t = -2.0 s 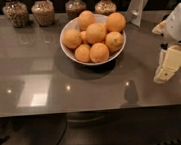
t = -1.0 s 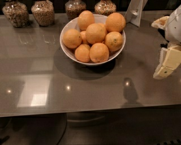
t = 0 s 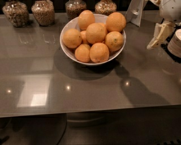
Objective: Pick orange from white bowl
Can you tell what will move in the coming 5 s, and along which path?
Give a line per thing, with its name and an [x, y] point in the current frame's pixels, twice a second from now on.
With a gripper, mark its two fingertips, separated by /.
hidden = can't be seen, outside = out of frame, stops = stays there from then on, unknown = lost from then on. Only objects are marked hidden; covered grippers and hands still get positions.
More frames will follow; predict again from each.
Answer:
robot gripper: [145, 0]/[148, 48] [147, 0]/[149, 44] [140, 0]/[147, 41] [131, 0]/[144, 37] [125, 0]/[140, 31] [120, 3]/[135, 29] [115, 5]/[130, 27] [112, 6]/[127, 28] [107, 8]/[125, 29] [105, 8]/[123, 33] [104, 12]/[123, 34]

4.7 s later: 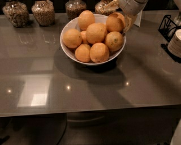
robot gripper: [104, 8]/[123, 34] [104, 13]/[123, 34] [104, 18]/[122, 34] [105, 18]/[123, 34] [110, 14]/[127, 31] [116, 8]/[126, 22] [118, 6]/[121, 11] [117, 5]/[120, 7] [116, 7]/[119, 9] [113, 2]/[126, 23] [112, 0]/[129, 29]

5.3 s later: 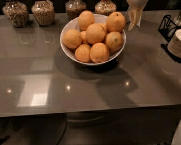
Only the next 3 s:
robot gripper: [111, 0]/[129, 30] [108, 0]/[129, 33] [106, 4]/[128, 34] [104, 10]/[127, 35] [102, 15]/[126, 36] [105, 19]/[125, 35] [105, 20]/[123, 34]

